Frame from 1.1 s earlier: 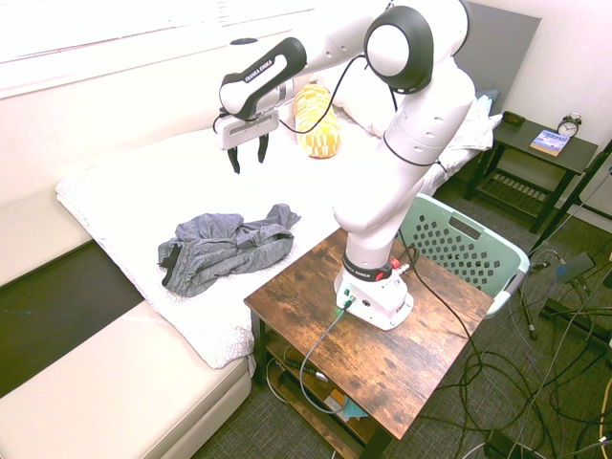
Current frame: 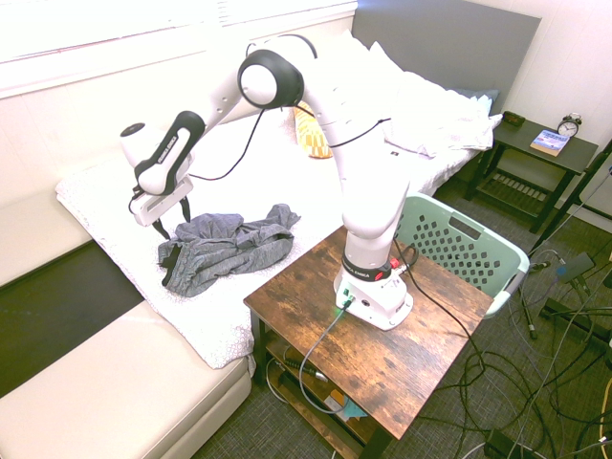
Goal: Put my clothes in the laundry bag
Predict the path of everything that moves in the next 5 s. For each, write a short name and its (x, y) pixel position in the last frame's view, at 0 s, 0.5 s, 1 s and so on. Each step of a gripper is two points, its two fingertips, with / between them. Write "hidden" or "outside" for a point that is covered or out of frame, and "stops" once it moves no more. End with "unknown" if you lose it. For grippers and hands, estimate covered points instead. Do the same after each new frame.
gray clothes: (228, 248) (229, 248) (230, 248) (233, 248) (235, 248) (234, 247) (235, 240) (286, 206) (370, 156) (453, 107) (451, 164)
robot gripper: (169, 239)/(188, 222) (187, 257)/(206, 236) (203, 267)/(222, 244) (215, 266)/(233, 244) (228, 265)/(245, 243) (226, 253)/(232, 246) (228, 219)/(232, 215) (285, 157)/(289, 155) (376, 85)/(381, 85) (467, 12)/(472, 14) (470, 77)/(475, 79)

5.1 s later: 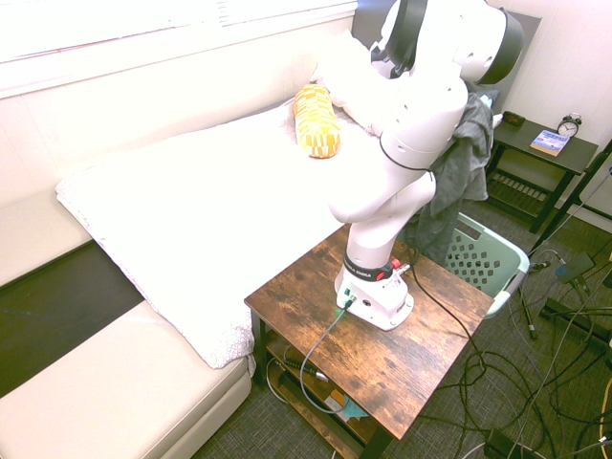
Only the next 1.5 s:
gray clothes: (448, 182) (442, 194) hidden hidden
robot gripper: (470, 97)/(474, 99) (442, 120)/(465, 128) (383, 119)/(413, 122) (309, 126)/(336, 119)

